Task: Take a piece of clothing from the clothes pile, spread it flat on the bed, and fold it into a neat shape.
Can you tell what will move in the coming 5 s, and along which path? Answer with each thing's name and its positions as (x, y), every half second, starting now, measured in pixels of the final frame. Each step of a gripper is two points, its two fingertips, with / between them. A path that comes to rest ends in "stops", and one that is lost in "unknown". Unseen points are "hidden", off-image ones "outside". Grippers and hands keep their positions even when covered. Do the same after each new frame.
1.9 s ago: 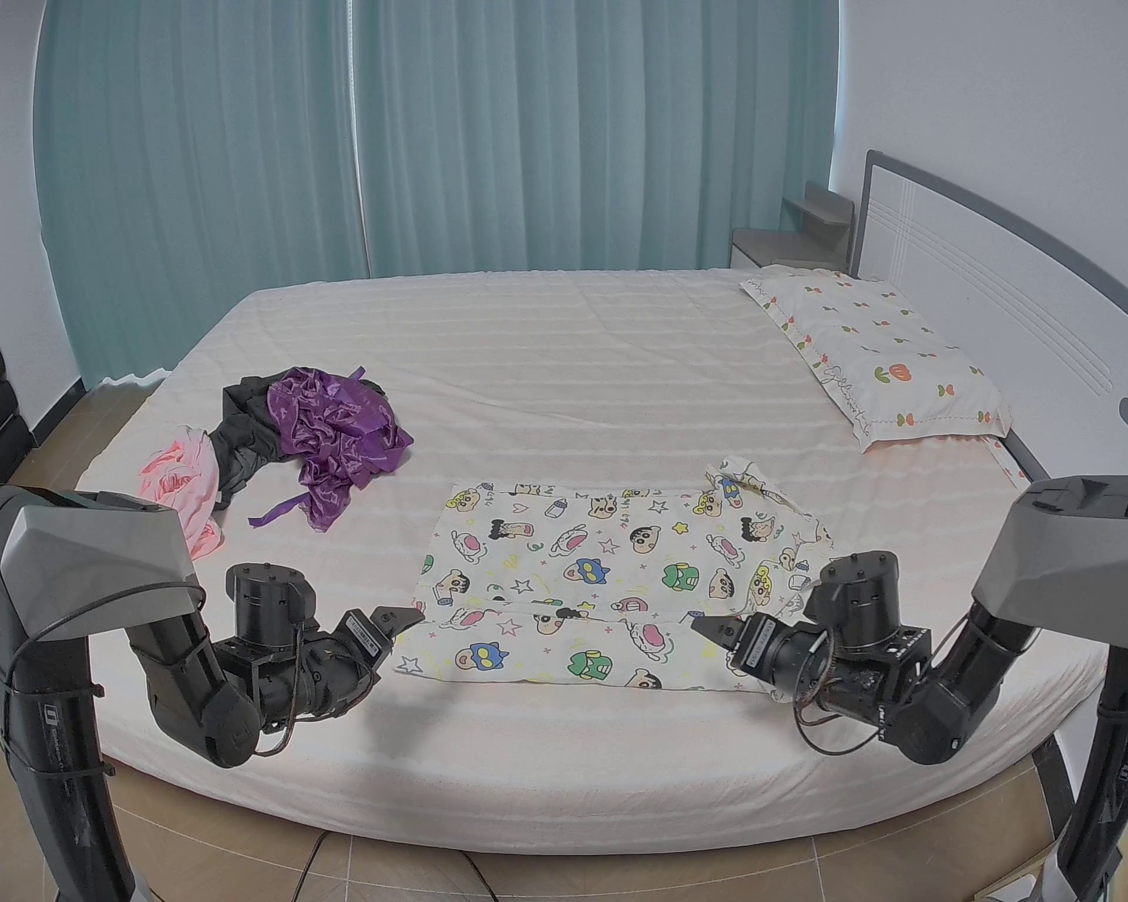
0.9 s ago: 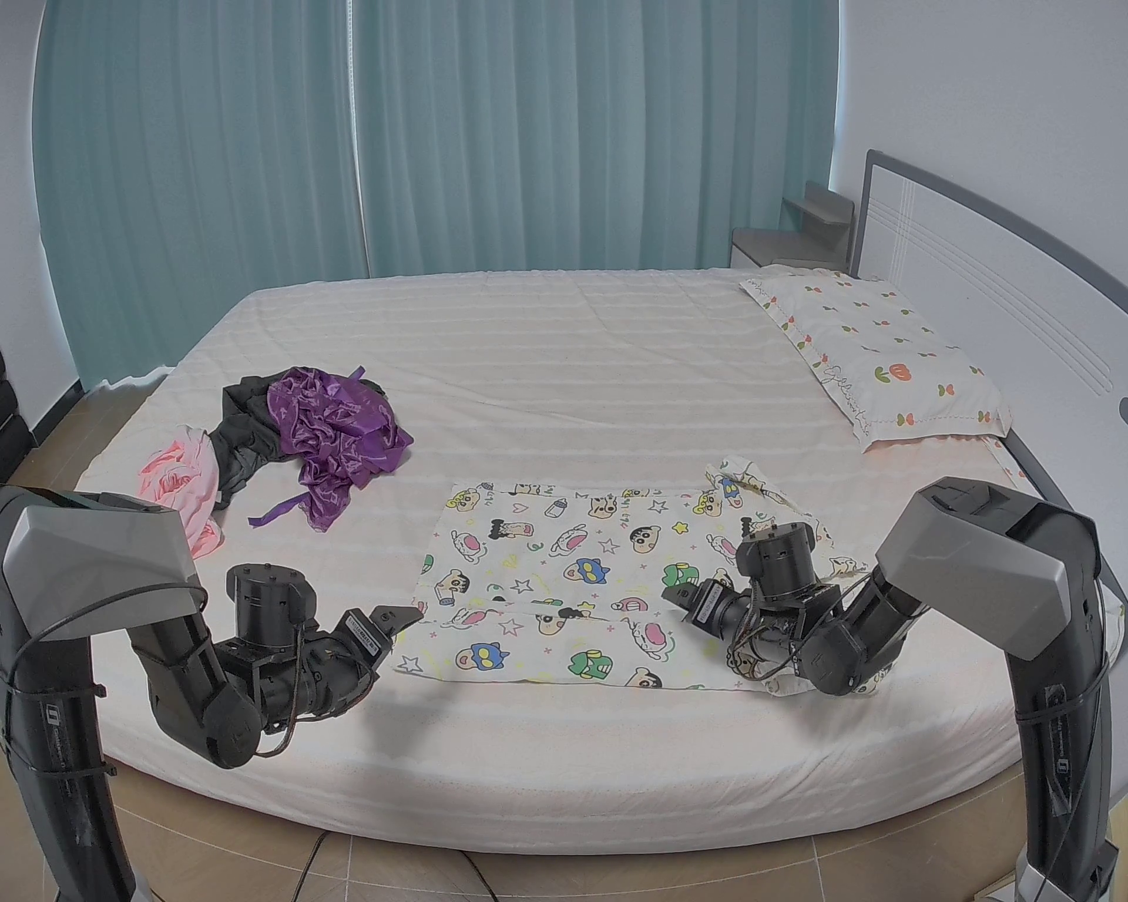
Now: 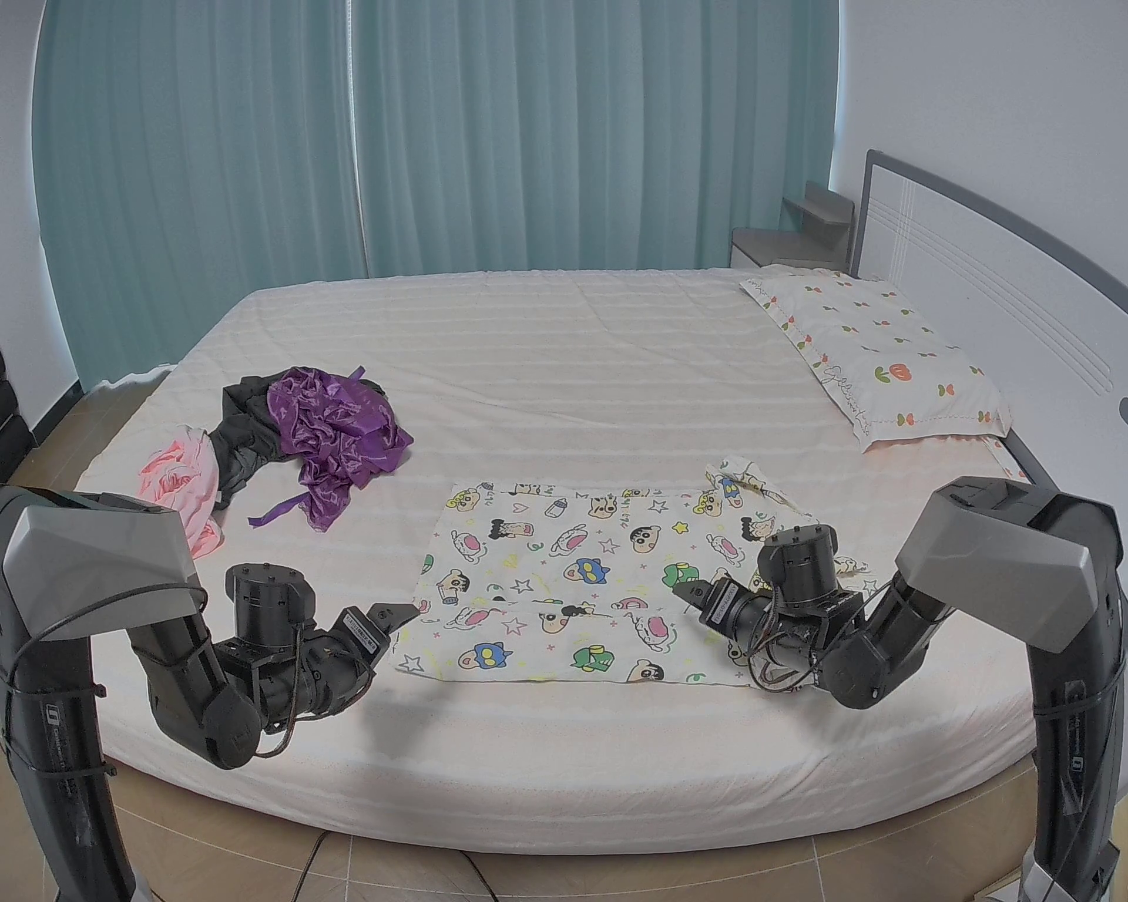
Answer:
white cartoon-print shirt: (634, 588) (636, 602) (643, 650) (634, 655) (626, 660) (619, 664) stops
robot's left gripper: (373, 671)/(415, 613) (372, 672)/(414, 615) (376, 675)/(422, 624) (377, 683)/(423, 633) (377, 684)/(424, 635) (367, 666)/(425, 628) (362, 677)/(426, 678) (358, 713)/(419, 717) (380, 725)/(383, 726) (365, 739)/(368, 739) (358, 747)/(361, 747)
robot's right gripper: (683, 588)/(740, 624) (719, 552)/(771, 595) (726, 540)/(777, 585) (727, 540)/(779, 585) (726, 542)/(778, 587) (723, 557)/(774, 600) (721, 581)/(773, 620) (717, 590)/(771, 627) stops

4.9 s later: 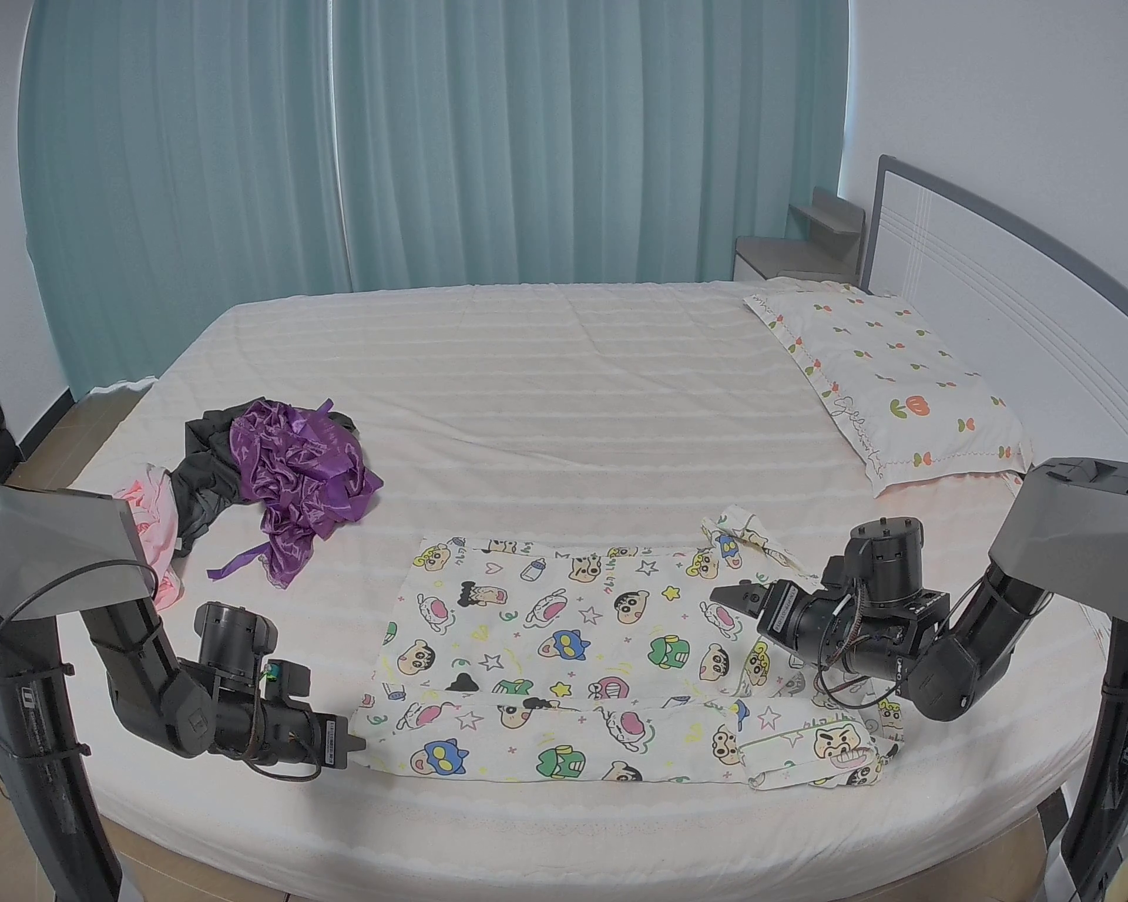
robot's left gripper: (358, 744)/(361, 745) (330, 742)/(384, 750) (338, 689)/(402, 687) (368, 681)/(425, 680) (385, 683)/(388, 683) (376, 662)/(379, 661) stops
robot's right gripper: (716, 594)/(770, 630) (714, 596)/(768, 632) (714, 600)/(770, 635) (714, 601)/(770, 636) (714, 602)/(770, 636) (713, 604)/(769, 638) (717, 599)/(774, 630) (803, 640)/(858, 668) (850, 705)/(902, 721) (831, 729)/(874, 738) (861, 735)/(864, 736)

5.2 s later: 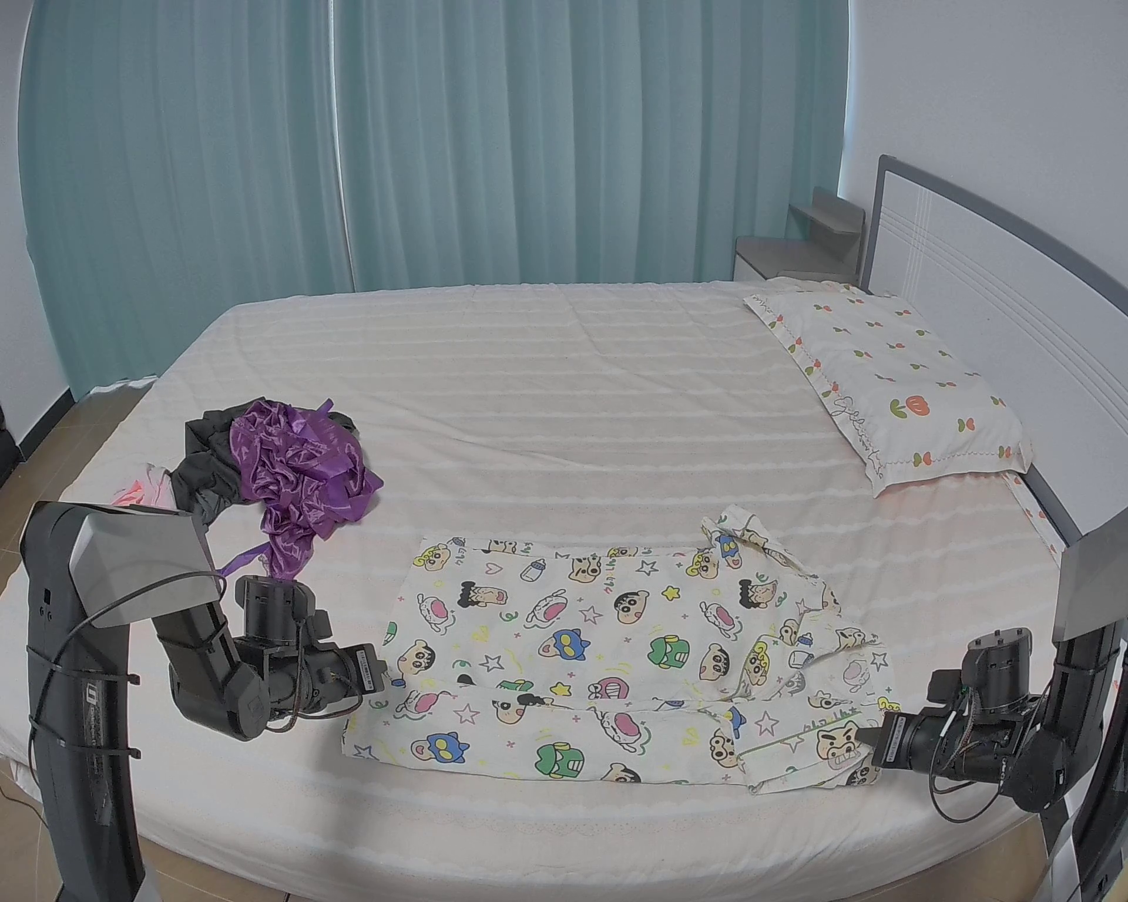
white cartoon-print shirt: (619, 666) (619, 668) (619, 668) (619, 668) (619, 668) (619, 666) (620, 664) (620, 664) (619, 666) (620, 674) (623, 695)
robot's left gripper: (381, 666)/(384, 665) (381, 667)/(384, 667) (382, 667)/(384, 667) (382, 669)/(384, 669) (382, 670)/(385, 670) (381, 670)/(384, 669) (380, 670)/(383, 670) (370, 670)/(395, 665) (334, 663)/(393, 640) (327, 648)/(385, 621) (341, 599)/(399, 572)
robot's right gripper: (859, 733)/(861, 733) (825, 767)/(882, 771) (840, 726)/(890, 733) (812, 694)/(852, 689) (800, 712)/(834, 704) (818, 709)/(819, 709) (830, 684)/(831, 684) (819, 687)/(838, 682) (833, 667)/(867, 660) (847, 638)/(880, 635) (845, 635)/(879, 630)

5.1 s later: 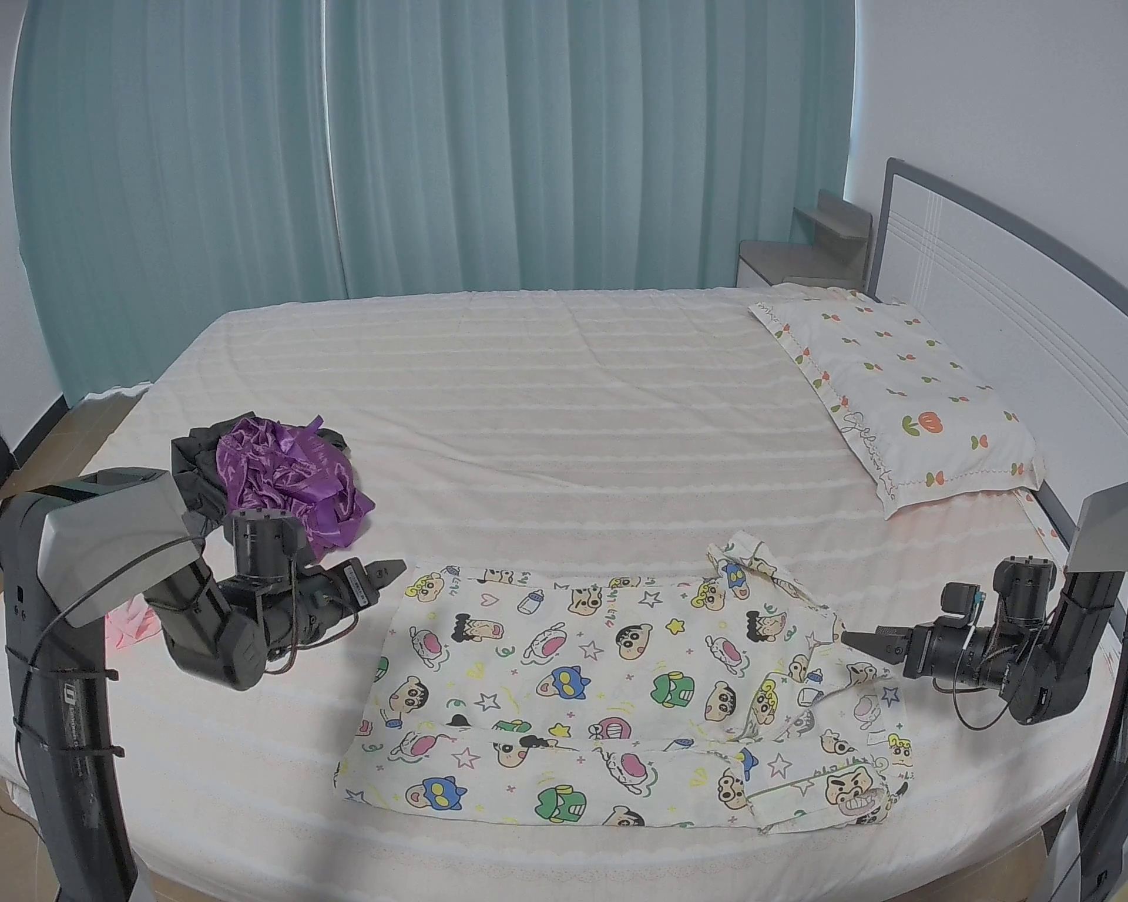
robot's left gripper: (347, 587)/(405, 559) (390, 573)/(452, 558) (402, 579)/(465, 571) (429, 577)/(432, 577) (413, 559)/(415, 559) (417, 561)/(419, 561) (421, 561)/(424, 560) (418, 561)/(420, 561) (415, 562)/(418, 561) (411, 557)/(413, 556) (407, 556)/(410, 555)
robot's right gripper: (845, 635)/(878, 631) (838, 641)/(873, 636) (833, 648)/(870, 642) (833, 650)/(869, 645) (832, 571)/(874, 581) (766, 560)/(822, 568) (745, 572)/(807, 562) (745, 554)/(808, 542) (802, 522)/(863, 519) (780, 523)/(831, 542) (757, 546)/(807, 563)

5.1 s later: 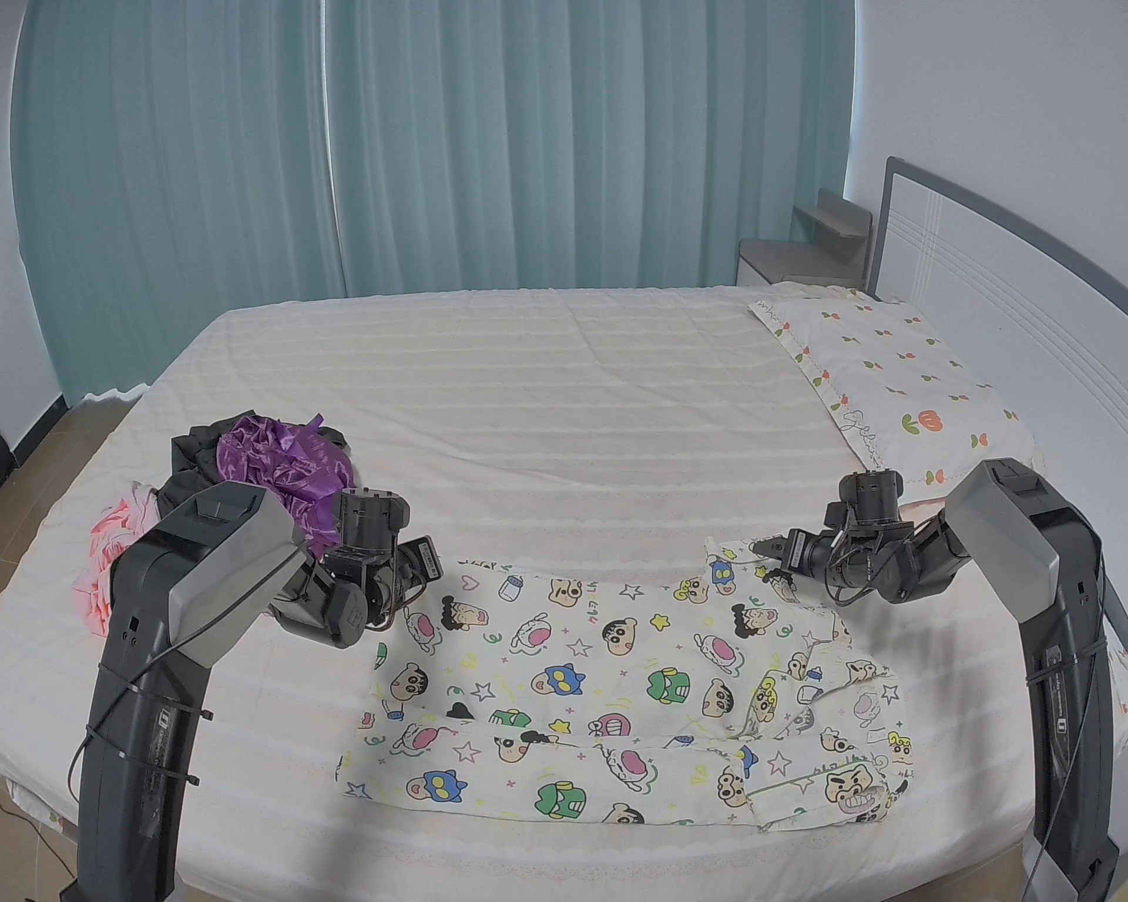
white cartoon-print shirt: (626, 696) (624, 695) (622, 694) (621, 690) (620, 685) (620, 691) (619, 699) (619, 709) (619, 718) stops
robot's left gripper: (408, 556)/(411, 555) (404, 548)/(407, 547) (394, 543)/(397, 542) (390, 530)/(392, 529) (391, 513)/(393, 513) (389, 531)/(391, 530) (381, 543)/(383, 542) (384, 565)/(387, 565) (377, 592)/(380, 592) (373, 612)/(376, 611) (373, 617)/(376, 616)
robot's right gripper: (760, 551)/(798, 564) (785, 561)/(787, 562) (798, 553)/(800, 554) (809, 530)/(810, 531) (813, 515)/(814, 515) (820, 528)/(822, 529) (830, 569)/(832, 569) (841, 605)/(843, 605) (854, 635)/(855, 635) (846, 672)/(848, 672) (817, 680)/(852, 669)

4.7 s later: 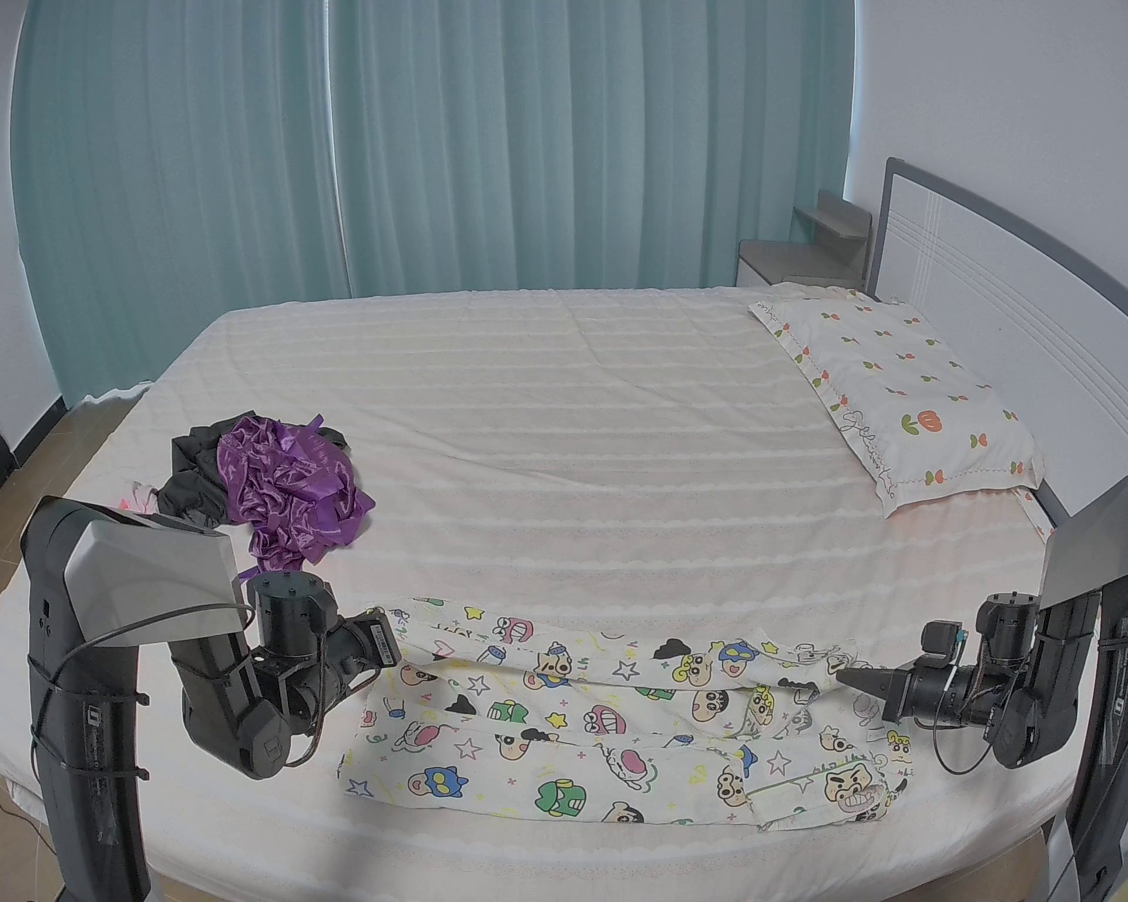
robot's left gripper: (373, 615)/(376, 615) (373, 617)/(376, 616) (373, 618)/(375, 618) (370, 622)/(373, 622) (370, 622)/(373, 622) (369, 621)/(372, 620) (369, 611)/(372, 611) (364, 634)/(367, 634) (370, 660)/(383, 659) (324, 680)/(390, 657) (333, 689)/(375, 639)
robot's right gripper: (837, 673)/(841, 672) (809, 675)/(846, 662) (782, 676)/(819, 661) (805, 685)/(843, 672) (783, 688)/(821, 671) (810, 665)/(811, 664) (842, 659)/(844, 658) (849, 708)/(851, 706) (848, 725)/(851, 723) (845, 738)/(878, 723) (821, 712)/(859, 714)

